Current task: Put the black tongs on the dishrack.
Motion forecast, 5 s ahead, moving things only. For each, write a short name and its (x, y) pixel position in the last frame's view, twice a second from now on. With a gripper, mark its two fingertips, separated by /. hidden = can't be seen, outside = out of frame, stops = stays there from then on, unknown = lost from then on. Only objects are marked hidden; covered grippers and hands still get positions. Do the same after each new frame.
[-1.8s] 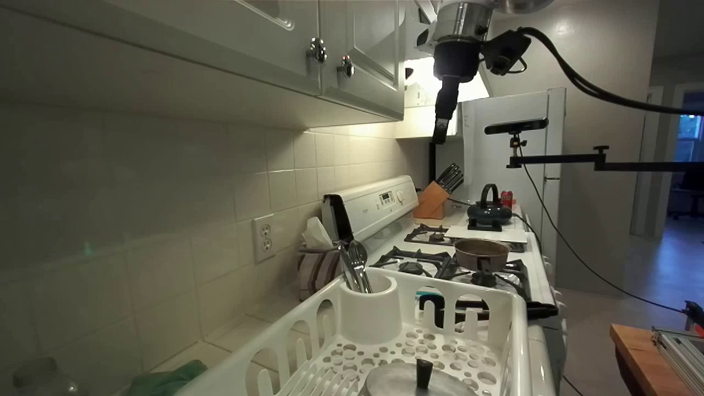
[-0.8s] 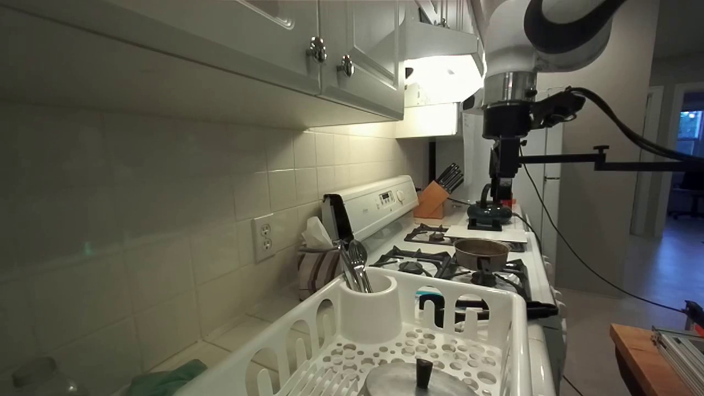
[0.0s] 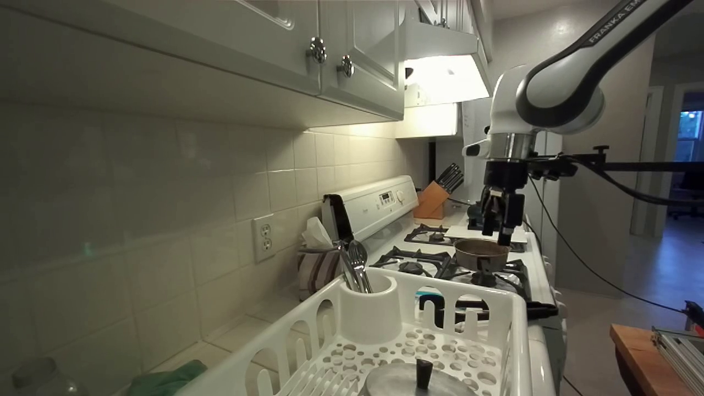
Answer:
gripper: (488, 235)/(503, 245) (494, 251)/(512, 263) (495, 259)/(510, 275) (495, 263)/(509, 280) (499, 272)/(514, 289) (500, 284)/(516, 303) (502, 282)/(515, 301) (503, 284)/(514, 304) (507, 292)/(514, 309) (506, 303)/(509, 308) (503, 302)/(505, 306)

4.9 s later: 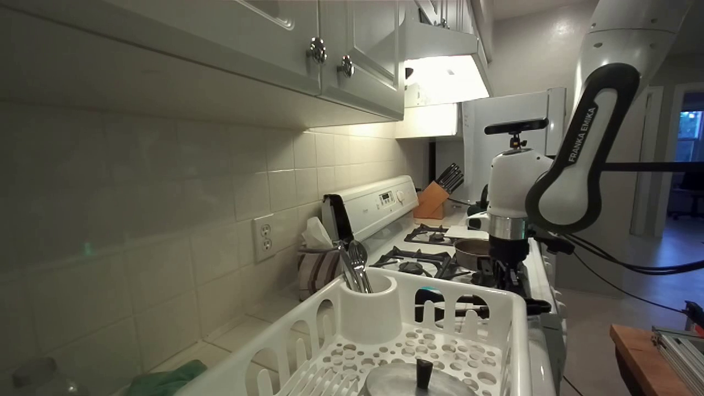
black tongs: (482, 305) (486, 286) (490, 266) (494, 248) (496, 239) (499, 231) (501, 225) (503, 234) (505, 243) (501, 253) (489, 263)
gripper: (503, 304)/(505, 307) (505, 288)/(507, 291) (514, 258)/(517, 260) (519, 234)/(523, 234) (521, 219)/(526, 219) (518, 208)/(521, 207) (531, 199)/(533, 198) (532, 202)/(534, 202) (528, 220)/(531, 221) (526, 232)/(528, 234) (514, 240)/(516, 242)

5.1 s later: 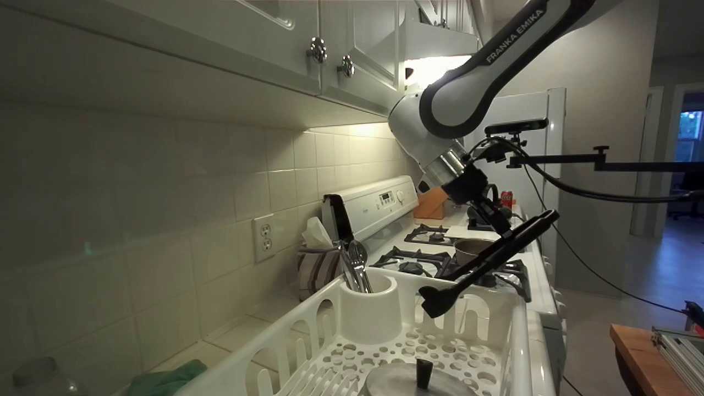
black tongs: (487, 264) (488, 276) (490, 289) (491, 300) (491, 300) (491, 300) (491, 300) (490, 300) (485, 298) (477, 297) (475, 297)
gripper: (514, 242)/(516, 243) (510, 256)/(513, 258) (490, 262)/(496, 271) (473, 247)/(481, 265) (492, 245)/(506, 261) (513, 257)/(538, 273) (531, 267)/(564, 285) (540, 273)/(568, 288) (550, 279)/(559, 283) (546, 276)/(547, 277) (529, 270)/(547, 280)

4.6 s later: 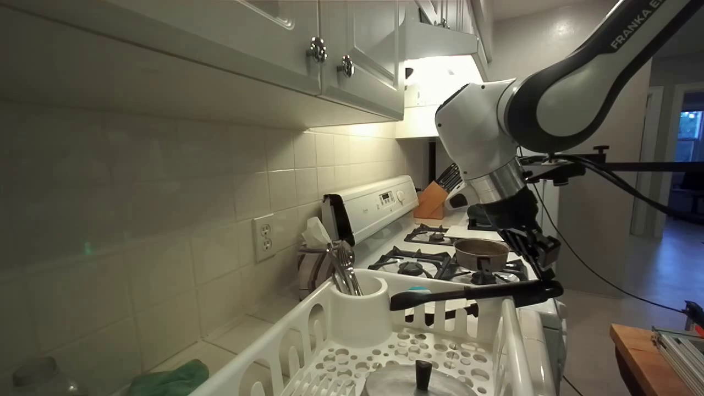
black tongs: (476, 297) (475, 297) (474, 297) (471, 298) (467, 299) (457, 302) (447, 304) stops
gripper: (544, 276)/(547, 277) (525, 269)/(546, 281) (506, 267)/(538, 287) (507, 280)/(533, 297) (511, 290)/(519, 295) (484, 271)/(488, 274) (474, 270)/(482, 277) (457, 259)/(477, 276) (448, 244)/(463, 259) (458, 223)/(469, 234) (471, 202)/(482, 210)

